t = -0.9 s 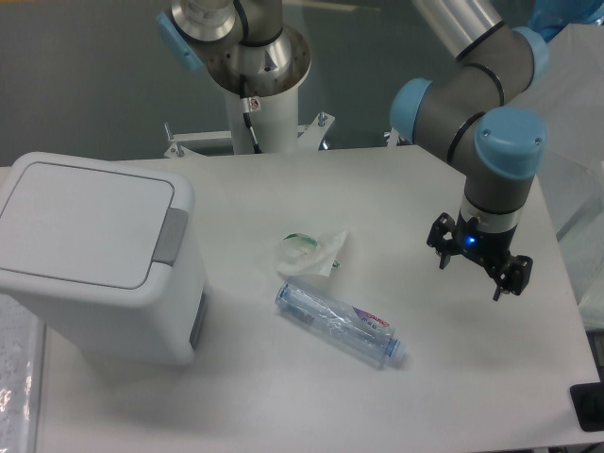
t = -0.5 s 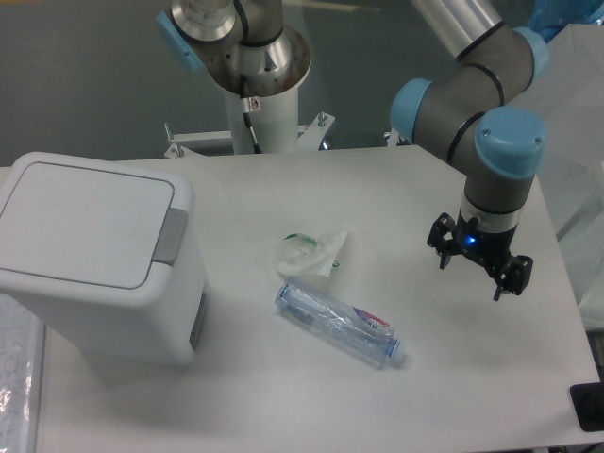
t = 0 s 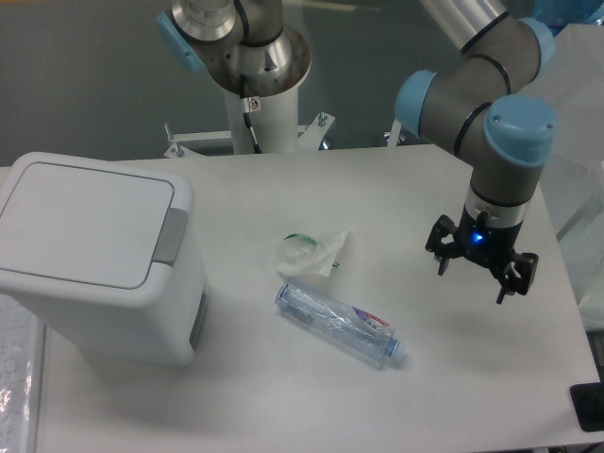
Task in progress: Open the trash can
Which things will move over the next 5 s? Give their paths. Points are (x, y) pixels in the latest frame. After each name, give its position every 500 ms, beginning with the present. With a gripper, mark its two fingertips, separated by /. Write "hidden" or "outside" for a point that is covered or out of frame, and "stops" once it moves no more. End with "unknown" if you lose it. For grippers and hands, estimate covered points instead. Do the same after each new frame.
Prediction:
white trash can lid: (83, 225) (83, 225) (83, 225) (83, 225) (83, 225) (83, 225) (67, 216) (43, 203) (19, 189) (11, 185) (11, 185)
gripper: (501, 297)/(447, 270) (453, 307)/(390, 292) (372, 318)/(301, 299) (309, 287)/(232, 259) (278, 260)/(207, 233) (253, 268)/(186, 239) (242, 276)/(177, 246) (241, 277)/(177, 247) (242, 274)/(178, 244) (294, 270)/(228, 242) (434, 285)/(376, 265)

